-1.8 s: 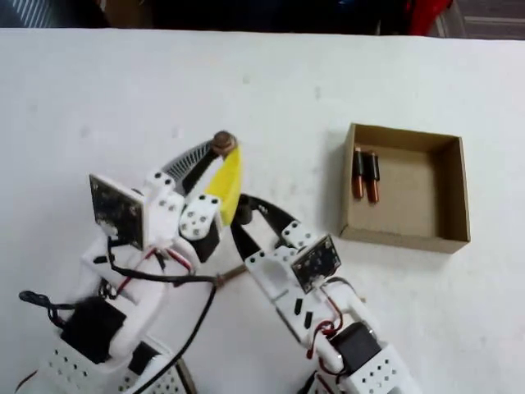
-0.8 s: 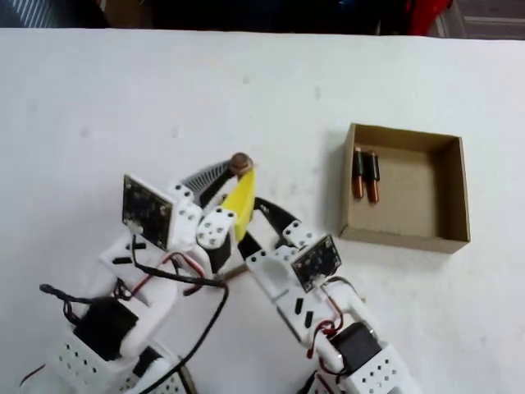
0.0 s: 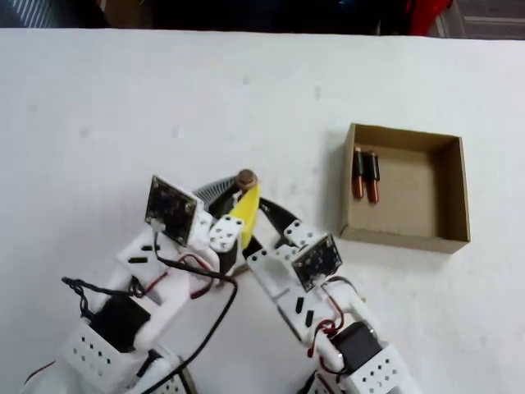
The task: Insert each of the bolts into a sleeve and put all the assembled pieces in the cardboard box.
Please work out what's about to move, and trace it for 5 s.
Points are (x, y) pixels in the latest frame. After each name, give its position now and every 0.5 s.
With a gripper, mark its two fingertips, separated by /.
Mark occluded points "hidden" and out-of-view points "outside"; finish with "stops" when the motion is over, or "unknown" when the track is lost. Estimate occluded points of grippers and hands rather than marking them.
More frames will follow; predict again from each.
copper bolt: (246, 188) (245, 192) (242, 197) (243, 213) (244, 214) (268, 204) (313, 193) (350, 176) (388, 165) (391, 174) hidden
black sleeve: hidden hidden (244, 210) (243, 215) (244, 218) (268, 208) (313, 196) (335, 182) hidden hidden hidden
left gripper: (240, 176)/(258, 184) (239, 180)/(258, 186) (235, 181)/(278, 198) (237, 176)/(273, 194) (160, 134)/(168, 137) (120, 158)/(124, 160) (120, 179)/(124, 180) (136, 202)/(141, 203) (140, 220)/(146, 221) (139, 229)/(145, 231) (138, 232)/(144, 234)
right gripper: (234, 207)/(249, 195) (234, 207)/(249, 195) (232, 207)/(249, 196) (231, 210)/(249, 199) (232, 213)/(253, 203) (257, 204)/(277, 194) (302, 192)/(323, 186) (340, 174)/(360, 171) (381, 159)/(398, 161) (384, 166)/(402, 168) (381, 167)/(402, 168)

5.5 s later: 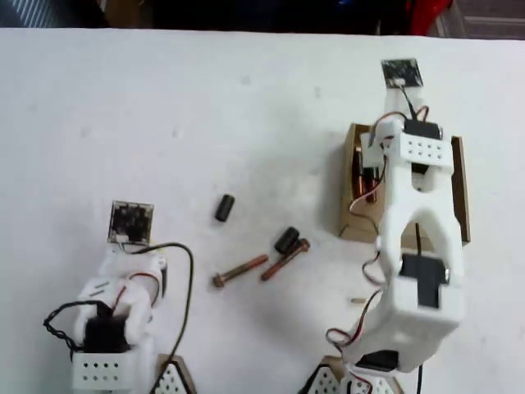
left gripper: (138, 232)/(144, 234) (139, 236)/(145, 237) (135, 241)/(141, 243) (127, 243)/(132, 244) (118, 244)/(123, 245) (112, 245)/(118, 245) stops
right gripper: (378, 160)/(405, 160) (325, 161)/(349, 155) (260, 176)/(284, 167) (235, 188)/(260, 182) (220, 198)/(247, 196) (211, 205)/(239, 205) (210, 209)/(238, 208) (210, 210)/(237, 209) (212, 210)/(236, 209) (216, 209)/(234, 211) (220, 196)/(237, 194)

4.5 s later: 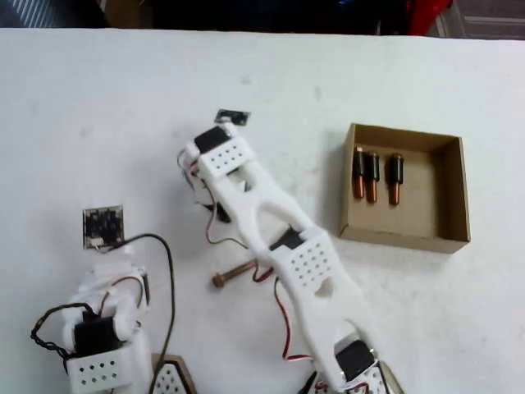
black sleeve: (226, 209) hidden hidden hidden hidden hidden (322, 203) (324, 208) (336, 208) (342, 208) (342, 208)
left gripper: (112, 245)/(118, 245) (112, 245)/(118, 245) (112, 245)/(118, 245) (112, 245)/(118, 245) (115, 244)/(121, 246) (117, 244)/(123, 246) (120, 244)/(126, 246) (122, 236)/(128, 239) (134, 233)/(139, 237) (137, 220)/(142, 224) (160, 218)/(165, 224)
right gripper: (216, 209)/(234, 211) (220, 196)/(237, 194) (224, 183)/(240, 176) (228, 170)/(244, 159) (256, 182)/(273, 172) (285, 194)/(303, 186) (313, 206)/(332, 199) (314, 210)/(334, 202) (326, 208)/(346, 202) (331, 207)/(352, 201) (331, 207)/(352, 201)

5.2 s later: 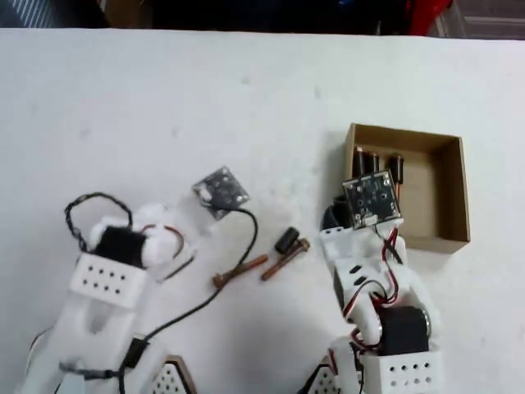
black sleeve: (342, 208) (344, 211) (368, 215) (392, 219) (408, 221) (411, 220) stops
copper bolt: (286, 259) (286, 259) (286, 259) (286, 259) (286, 259) (286, 259) (286, 259) (290, 265) (292, 269) stops
black sleeve: (286, 240) (286, 240) (286, 240) (286, 240) (286, 240) (286, 240) (286, 240) (292, 245) (296, 249) stops
left gripper: (177, 223)/(181, 229) (218, 229)/(222, 235) (237, 228)/(242, 234) (257, 228)/(261, 233) (269, 227)/(273, 232) (271, 226)/(275, 231) (272, 226)/(276, 231) (279, 235)/(283, 240) (280, 232)/(284, 237) (275, 223)/(281, 232) (269, 218)/(280, 235)
right gripper: (331, 207)/(352, 201) (333, 207)/(354, 204) (358, 210)/(379, 209) (382, 214)/(403, 214) (398, 216)/(419, 217) (401, 215)/(422, 216) stops

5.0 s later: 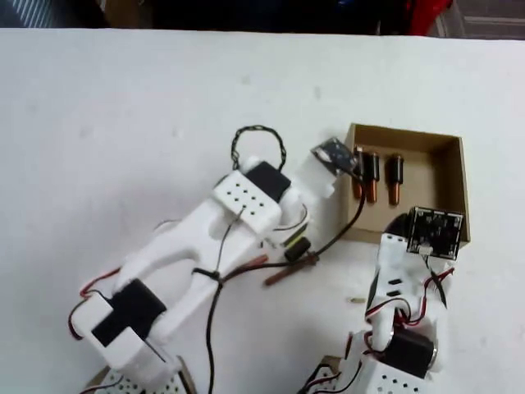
black sleeve: (413, 220) (431, 225) (446, 233) (454, 238) (454, 238) (453, 238) (452, 238) (452, 238) (452, 238) (451, 238) (446, 234)
left gripper: (269, 218)/(280, 235) (271, 221)/(285, 244) (279, 231)/(292, 254) (286, 244)/(298, 267) (289, 262)/(298, 286) (288, 267)/(295, 292) (285, 257)/(294, 282) (285, 255)/(296, 279) (289, 257)/(301, 279) (290, 259)/(300, 276) (287, 252)/(293, 262)
right gripper: (403, 214)/(423, 216) (422, 218)/(442, 223) (437, 226)/(456, 233) (445, 231)/(463, 239) (445, 231)/(463, 239) (444, 232)/(463, 239) (443, 232)/(462, 239) (443, 232)/(462, 239) (443, 232)/(462, 239) (442, 232)/(461, 239) (437, 228)/(456, 234)

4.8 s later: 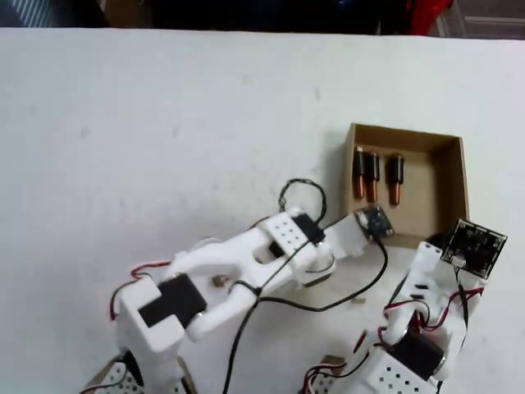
black sleeve: (451, 238) (437, 228) (385, 212) (325, 210) (292, 210) (267, 209) (242, 209) (238, 212) (239, 212) (239, 214) hidden
copper bolt: hidden hidden hidden (156, 220) (159, 203) (162, 181) (166, 159) (191, 144) (217, 153) (227, 165) (234, 172)
left gripper: (293, 262)/(298, 273) (279, 237)/(285, 247) (221, 203)/(231, 211) (169, 200)/(180, 208) (158, 187)/(172, 193) (156, 170)/(174, 175) (154, 152)/(176, 156) (179, 136)/(201, 139) (206, 145)/(228, 149) (217, 156)/(238, 160) (224, 163)/(245, 167)
right gripper: (442, 232)/(461, 239) (428, 221)/(448, 226) (375, 207)/(397, 207) (314, 210)/(335, 203) (281, 210)/(302, 201) (256, 209)/(277, 199) (230, 209)/(252, 197) (225, 212)/(247, 199) stops

